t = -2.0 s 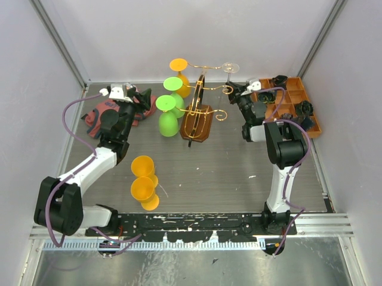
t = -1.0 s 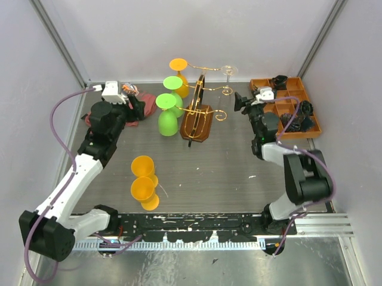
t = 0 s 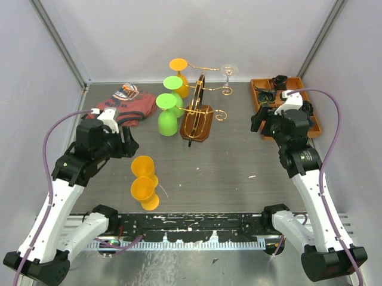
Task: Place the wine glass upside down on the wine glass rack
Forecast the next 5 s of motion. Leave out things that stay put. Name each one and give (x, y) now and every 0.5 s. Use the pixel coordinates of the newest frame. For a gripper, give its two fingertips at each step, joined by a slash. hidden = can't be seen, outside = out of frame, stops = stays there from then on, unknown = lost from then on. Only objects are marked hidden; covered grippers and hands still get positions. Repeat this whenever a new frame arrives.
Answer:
orange wine glass: (144, 169) (144, 169) (145, 167) (145, 149) (148, 117) (150, 85) (150, 87) stops
robot's left gripper: (123, 144)/(138, 145) (125, 159)/(139, 160) (135, 161)/(138, 162) (130, 145)/(130, 145) (99, 103)/(99, 103) (133, 86)/(133, 86) (138, 94)/(138, 94) (132, 97)/(132, 97) stops
robot's right gripper: (253, 118)/(271, 119) (253, 120)/(272, 122) (254, 121)/(272, 123) (249, 121)/(265, 123) (234, 109)/(248, 110) (201, 95)/(212, 96) (176, 92)/(182, 93) (170, 77)/(175, 78) (158, 80)/(164, 83) (155, 71)/(159, 73) (152, 71)/(156, 73)

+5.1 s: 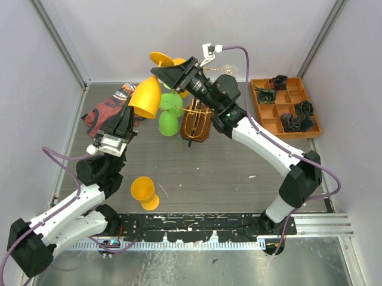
orange wine glass: (149, 88) (150, 88) (159, 84) (197, 81) (240, 103) (242, 117) (233, 121) (228, 118) (226, 115) (223, 109) (222, 108)
robot's left gripper: (132, 96)/(132, 96) (133, 96)/(133, 96) (129, 100)/(142, 104) (118, 108)/(143, 117) (116, 106)/(140, 113) (117, 105)/(141, 113) (123, 104)/(147, 113) stops
robot's right gripper: (152, 70)/(155, 72) (150, 72)/(152, 73) (156, 68)/(157, 68) (199, 62)/(201, 62) (255, 84)/(257, 84) (240, 115)/(242, 115) (230, 110)/(232, 109) (226, 108)/(228, 107) (223, 107)/(224, 106) (220, 97)/(221, 96) (220, 99)/(221, 98)

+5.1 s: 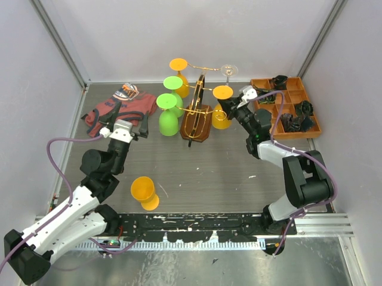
orange wine glass: (222, 108) (224, 106) (227, 104) (230, 111) (228, 109) (227, 106) stops
robot's left gripper: (123, 102)/(148, 110) (123, 102)/(148, 110) (123, 102)/(148, 110) (127, 102)/(151, 111) (124, 111)/(148, 122) (119, 130)/(141, 141) (118, 152)/(137, 165) (129, 162)/(141, 181) (126, 174)/(136, 194) (131, 176)/(136, 186) (133, 180)/(133, 180)
robot's right gripper: (220, 98)/(222, 97) (219, 95)/(221, 95) (227, 93)/(229, 92) (229, 100)/(230, 99) (225, 106)/(232, 103) (238, 110)/(251, 107) (246, 119)/(262, 118) (247, 125)/(263, 124) stops

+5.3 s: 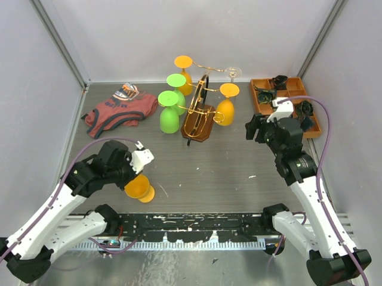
orange wine glass: (139, 188) (150, 168) (165, 143) (174, 110) (169, 81) (159, 72) (154, 74) (156, 76) (158, 76) (158, 78) (163, 80)
robot's left gripper: (133, 177)/(133, 177) (140, 157)/(140, 157) (150, 136)/(150, 136) (147, 103)/(147, 103) (155, 88)/(155, 88) (137, 84)/(137, 84) (134, 86)/(134, 86) (137, 88)/(137, 88) (139, 89)/(139, 89) (141, 90)/(141, 90) (137, 94)/(147, 97)
robot's right gripper: (248, 124)/(264, 124) (245, 118)/(262, 118) (241, 110)/(256, 112) (238, 99)/(251, 103) (206, 88)/(213, 89) (184, 77)/(189, 76) (169, 68)/(173, 68) (165, 62)/(167, 61) (163, 62)/(164, 62) (164, 61)/(164, 61) (169, 63)/(169, 63)

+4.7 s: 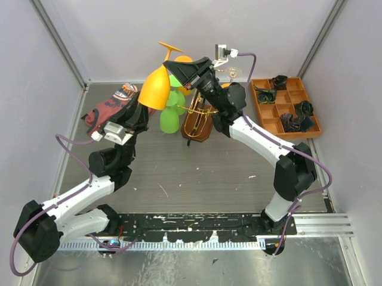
orange wine glass: (158, 80) (168, 79) (196, 91) (199, 127) (208, 142) (209, 144) (208, 140) (208, 137) (209, 133) (217, 130) (220, 135)
robot's left gripper: (140, 92)/(146, 93) (135, 101)/(149, 107) (136, 100)/(151, 105) (142, 102)/(156, 107) (143, 102)/(156, 107) stops
robot's right gripper: (165, 62)/(165, 62) (176, 61)/(177, 60) (203, 75)/(204, 75) (201, 113)/(202, 112) (209, 131)/(210, 130) (211, 134)/(212, 134) (208, 133)/(209, 133) (208, 128)/(210, 128) (212, 123)/(213, 123) (218, 119)/(219, 119) (220, 125)/(221, 125)

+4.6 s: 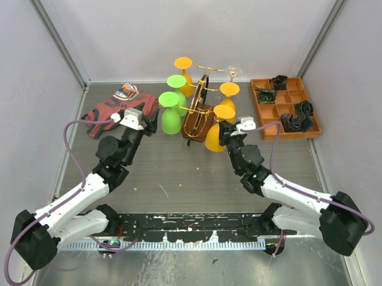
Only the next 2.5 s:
robot's left gripper: (145, 103)/(158, 107) (145, 102)/(159, 107) (144, 104)/(160, 109) (137, 102)/(154, 107) (132, 107)/(150, 111) (130, 108)/(148, 112)
robot's right gripper: (222, 120)/(223, 119) (217, 126)/(218, 126) (216, 132)/(227, 129) (221, 124)/(246, 119) (227, 120)/(253, 118) (228, 122)/(253, 118)

